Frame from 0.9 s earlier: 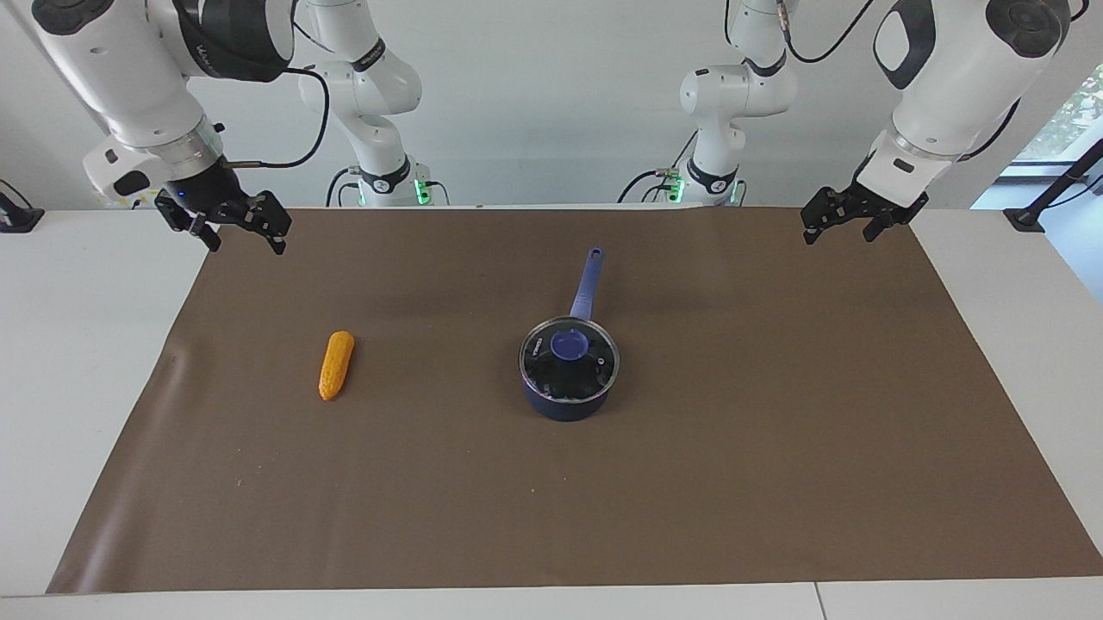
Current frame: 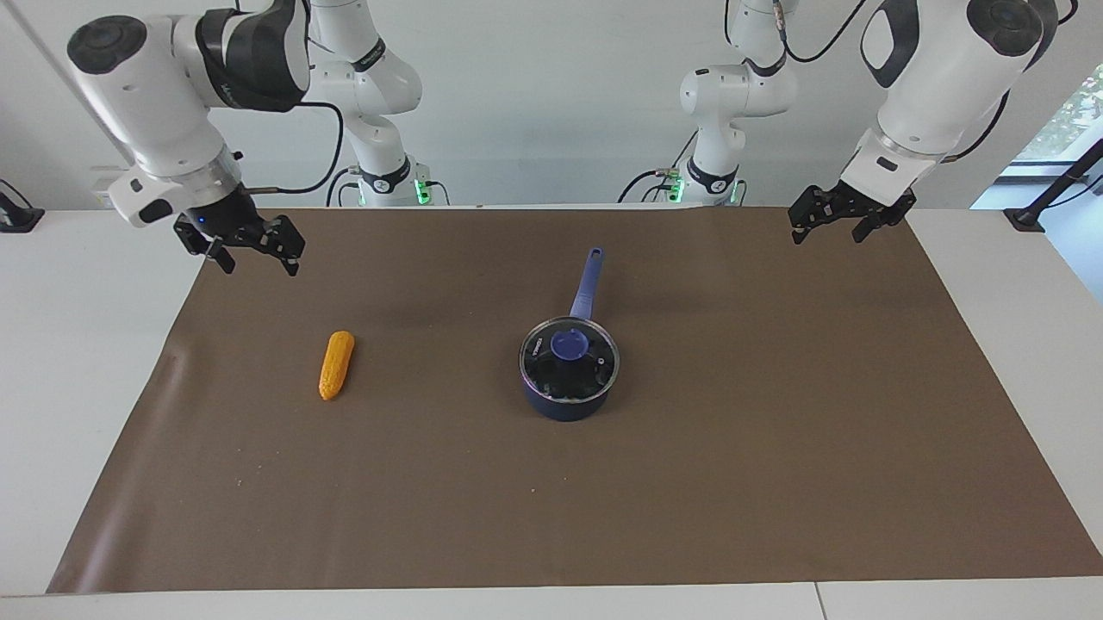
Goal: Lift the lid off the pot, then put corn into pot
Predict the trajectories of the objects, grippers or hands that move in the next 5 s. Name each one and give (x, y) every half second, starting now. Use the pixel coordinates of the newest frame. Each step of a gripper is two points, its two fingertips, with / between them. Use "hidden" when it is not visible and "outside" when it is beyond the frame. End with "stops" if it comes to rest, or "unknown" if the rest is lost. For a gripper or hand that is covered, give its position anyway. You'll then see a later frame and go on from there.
yellow corn cob: (336, 365) (336, 365) (336, 365) (337, 366) (336, 365) (332, 358) (314, 352) (326, 354) (388, 353) (460, 348) (562, 363)
glass lid with blue knob: (569, 358) (569, 358) (569, 358) (569, 358) (569, 358) (569, 358) (568, 358) (595, 351) (738, 324) (817, 325) (831, 334)
robot's left gripper: (789, 241)/(845, 240) (615, 280)/(669, 277) (546, 337)/(598, 334) (548, 346)/(600, 343) (547, 351)/(597, 348) (549, 351)/(587, 350) (550, 351)/(585, 350) (561, 331)/(598, 329) (720, 315)/(759, 312) (832, 327)/(867, 327) (825, 328)/(856, 329)
robot's right gripper: (248, 284)/(306, 286) (291, 335)/(342, 336) (319, 352)/(367, 352) (322, 356)/(358, 356) (331, 353)/(350, 353) (325, 346)/(345, 346) (304, 335)/(325, 336) (336, 339)/(358, 337) (375, 337)/(397, 336) (509, 340)/(530, 340) (551, 351)/(571, 351)

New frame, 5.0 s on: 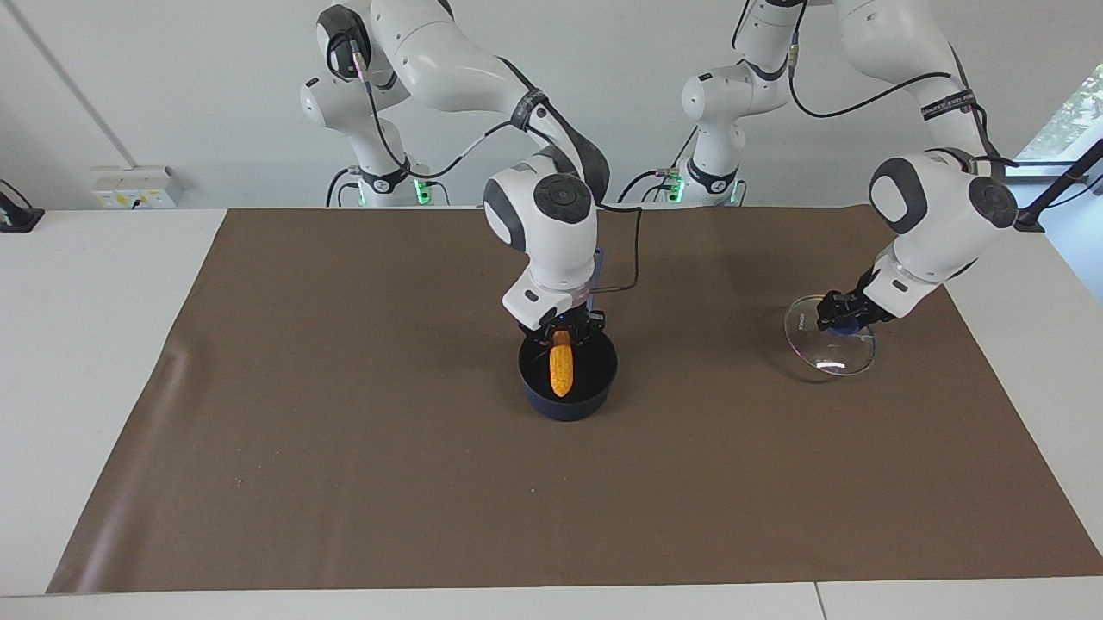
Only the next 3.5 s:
robot's left gripper: (825, 328)/(856, 329) (811, 332)/(841, 333) (809, 331)/(848, 333) (824, 320)/(873, 326) (749, 310)/(802, 311) (739, 304)/(792, 304) (817, 231)/(874, 232) (819, 215)/(876, 215)
robot's right gripper: (551, 351)/(571, 351) (557, 349)/(580, 350) (519, 355)/(569, 358) (371, 313)/(429, 319) (261, 253)/(323, 259) (192, 214)/(253, 221) (212, 231)/(273, 236) (216, 237)/(277, 240)

